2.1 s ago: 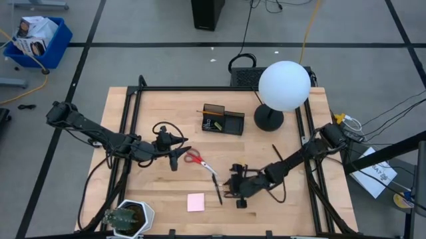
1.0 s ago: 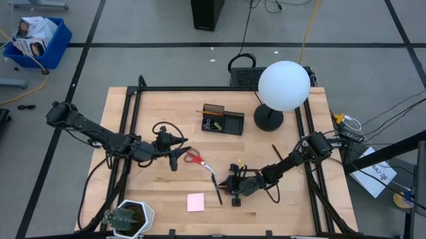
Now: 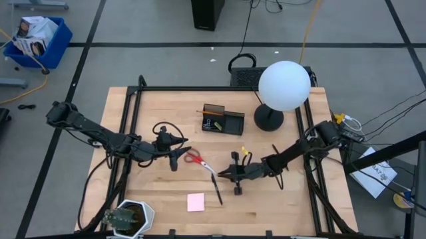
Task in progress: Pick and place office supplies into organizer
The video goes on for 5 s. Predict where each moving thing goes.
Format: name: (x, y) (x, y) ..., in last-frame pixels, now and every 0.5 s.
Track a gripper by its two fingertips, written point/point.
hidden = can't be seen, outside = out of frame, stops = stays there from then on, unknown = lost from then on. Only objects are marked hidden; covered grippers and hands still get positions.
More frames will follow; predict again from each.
orange pencil: (232, 175) (223, 185) (213, 196) stops
robot's right gripper: (218, 175)/(218, 174) (210, 159)/(210, 158) (209, 149)/(209, 149) (215, 181)/(215, 181) (229, 213)/(225, 206) (227, 203)/(226, 195) (232, 184)/(232, 178) (252, 168)/(252, 163) (254, 169)/(254, 165) (252, 172)/(253, 168) (251, 171)/(251, 170)

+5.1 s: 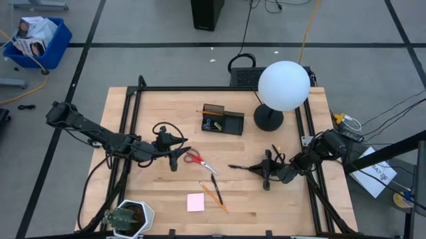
black pen: (243, 168) (241, 171) (230, 170) (224, 168) (225, 166) (222, 160) (216, 152) (210, 144) (207, 139) stops
robot's left gripper: (189, 140)/(191, 147) (189, 140)/(191, 147) (189, 140)/(192, 147) (191, 138)/(193, 146) (191, 137)/(193, 145) (191, 136)/(193, 143) (191, 136)/(193, 144) (196, 138)/(198, 146) (198, 137)/(200, 144) (201, 135)/(203, 142) (201, 138)/(202, 140)
robot's right gripper: (251, 171)/(251, 170) (247, 173)/(247, 172) (238, 173)/(238, 172) (229, 169)/(230, 168) (231, 166)/(232, 165) (231, 167)/(231, 166) (228, 154)/(228, 153) (215, 145)/(216, 143) (213, 141)/(213, 140) stops

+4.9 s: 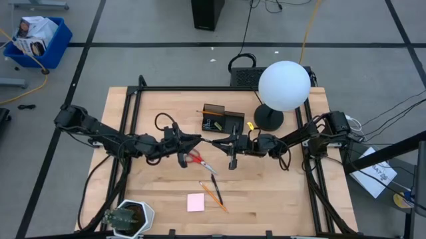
black pen: (206, 140) (206, 140) (206, 135) (206, 123) (207, 111) (211, 109) (214, 109) (214, 110) hidden hidden hidden
robot's left gripper: (201, 137)/(202, 140) (202, 138)/(202, 140) (201, 137)/(202, 139) (201, 126)/(202, 127) (202, 107)/(203, 109) (202, 99)/(203, 100) (211, 102)/(213, 104) (212, 101)/(216, 106) (217, 114)/(220, 118) (222, 136)/(223, 139) (214, 141)/(214, 143)
robot's right gripper: (212, 142)/(213, 140) (212, 143)/(213, 139) (212, 152)/(212, 147) (218, 178)/(217, 172) (223, 188)/(222, 183) (223, 188)/(222, 183) (223, 188)/(222, 183) (223, 188)/(222, 183) (224, 188)/(223, 183) (226, 188)/(226, 183) (224, 172)/(225, 167)

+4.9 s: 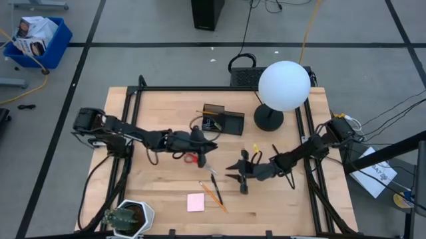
red-handled scissors: (199, 160) (199, 160) (199, 160) (199, 160) (199, 159) (200, 158) (203, 155) (205, 151) (209, 147) (218, 143) (221, 141)
robot's left gripper: (217, 144)/(217, 147) (198, 139)/(199, 141) (192, 135)/(192, 137) (183, 137)/(183, 139) (182, 139)/(182, 141) (182, 137)/(182, 139) (182, 137)/(182, 139) (183, 139)/(183, 141) (182, 141)/(183, 143) (197, 144)/(198, 151) (200, 139)/(202, 147)
robot's right gripper: (225, 175)/(226, 170) (218, 163)/(219, 158) (203, 153)/(205, 146) (195, 150)/(197, 143) (194, 150)/(196, 144) (197, 150)/(198, 147) (195, 150)/(195, 149) (195, 149)/(195, 149) (208, 135)/(208, 134) (220, 133)/(220, 132) (219, 131)/(220, 131)

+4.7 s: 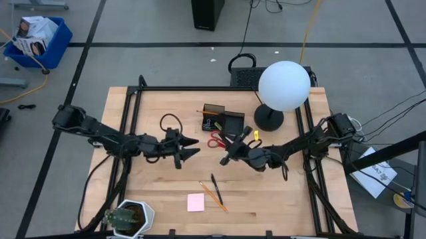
red-handled scissors: (221, 141) (221, 141) (220, 141) (220, 142) (219, 144) (219, 143) (218, 132) (207, 112) (201, 97) (206, 100) (210, 108)
robot's left gripper: (199, 141)/(200, 149) (203, 139)/(205, 146) (209, 141)/(212, 149) (211, 141)/(213, 148) (212, 146)/(212, 147) (212, 146)/(212, 147) (210, 135)/(210, 136) (199, 114)/(200, 115) (195, 99)/(196, 100) (200, 101)/(201, 101) (206, 108)/(207, 109)
robot's right gripper: (220, 132)/(220, 132) (218, 131)/(219, 130) (217, 132)/(217, 132) (216, 134)/(217, 133) (215, 136)/(216, 135) (220, 143)/(221, 141) (231, 162)/(232, 160) (235, 160)/(236, 158) stops

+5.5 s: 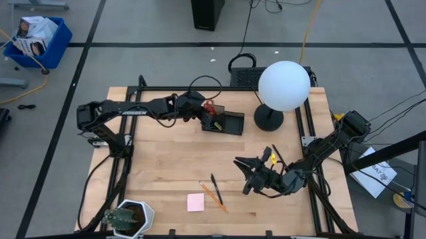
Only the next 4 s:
black pen: (280, 157) (280, 157) (280, 157) (280, 157) (280, 157) (280, 157) (280, 157) (271, 163) (260, 170)
robot's left gripper: (207, 109)/(210, 111) (206, 109)/(211, 114) (206, 121)/(209, 128) (205, 144)/(207, 152) (205, 153)/(207, 162) stops
robot's right gripper: (235, 160)/(236, 158) (239, 153)/(241, 151) (241, 162)/(244, 157) (252, 163)/(257, 156) (260, 166)/(263, 162) (271, 155)/(275, 152) (279, 157)/(284, 155) (270, 160)/(274, 157) (253, 171)/(255, 167)

